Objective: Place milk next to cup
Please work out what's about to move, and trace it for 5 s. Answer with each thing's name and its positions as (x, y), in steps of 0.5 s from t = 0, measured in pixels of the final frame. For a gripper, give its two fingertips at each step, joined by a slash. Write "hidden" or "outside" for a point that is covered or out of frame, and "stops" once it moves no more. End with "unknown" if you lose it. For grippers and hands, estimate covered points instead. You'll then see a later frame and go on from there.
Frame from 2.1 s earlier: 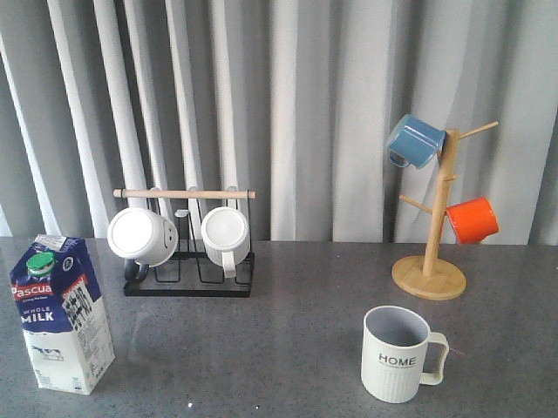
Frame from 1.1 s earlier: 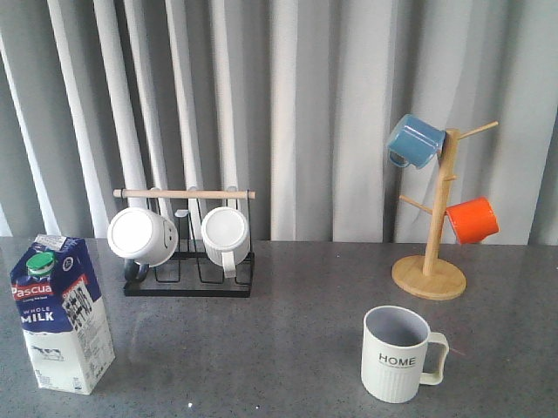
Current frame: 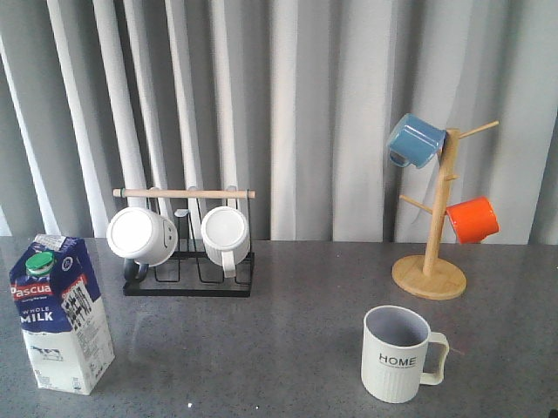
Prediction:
white HOME mug: (400, 354) (400, 354) (400, 354) (400, 354) (400, 354) (400, 354) (400, 354) (400, 354) (388, 355) (340, 358) (292, 360)
robot's right gripper: outside (526, 356)/outside (507, 342)/outside (438, 376)/(484, 362) (432, 374)/(476, 364) (468, 370)/(520, 365) (458, 388)/(507, 384) (443, 373)/(489, 370) (427, 349)/(450, 346) (358, 331)/(359, 331) (305, 337)/(312, 337)

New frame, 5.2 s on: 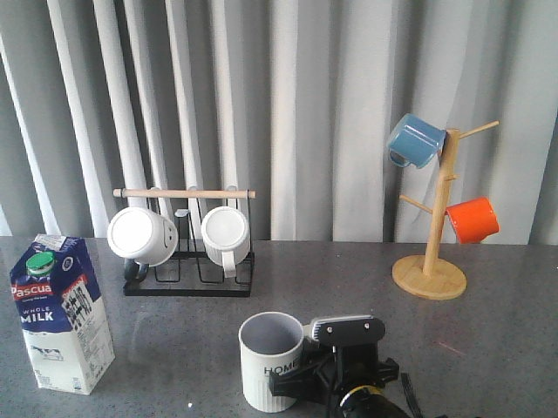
blue and white milk carton: (63, 315) (63, 315) (63, 315) (63, 315) (63, 315) (63, 315) (63, 314) (63, 312) (79, 293) (132, 290) (179, 323)
robot's left gripper: outside outside outside outside outside outside/(32, 192) (27, 265)/(83, 261) (52, 277)/(77, 275) (50, 271)/(75, 269) (115, 257)/(143, 253) (174, 292)/(201, 290)
robot's right gripper: (302, 346)/(317, 344) (343, 364)/(366, 356) (493, 232)/(495, 232) (551, 214)/(551, 214) stops

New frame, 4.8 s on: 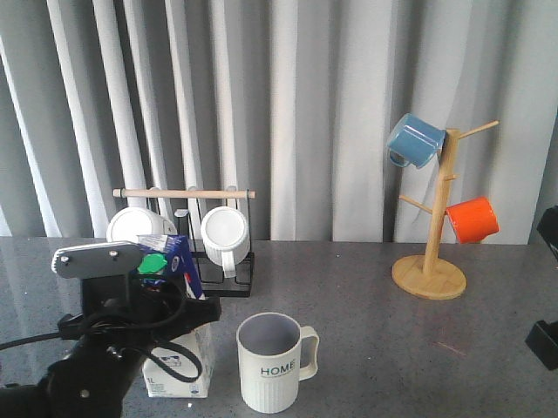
blue and white milk carton: (172, 317) (189, 330) stops
robot's left gripper: (154, 285)/(181, 281) (178, 299)/(204, 297) (176, 298)/(203, 295) (175, 297)/(201, 295) (154, 291)/(213, 287) (99, 163)/(102, 162) (135, 139)/(135, 139) (83, 309)/(83, 309) outside outside outside

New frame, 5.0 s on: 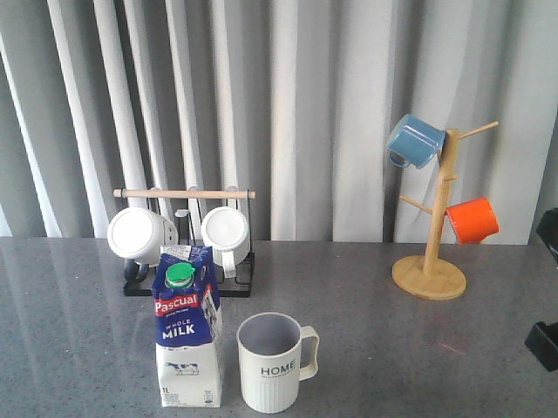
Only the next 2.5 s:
robot's right gripper: (549, 218)/(549, 218) (549, 218)/(549, 218) outside outside outside outside

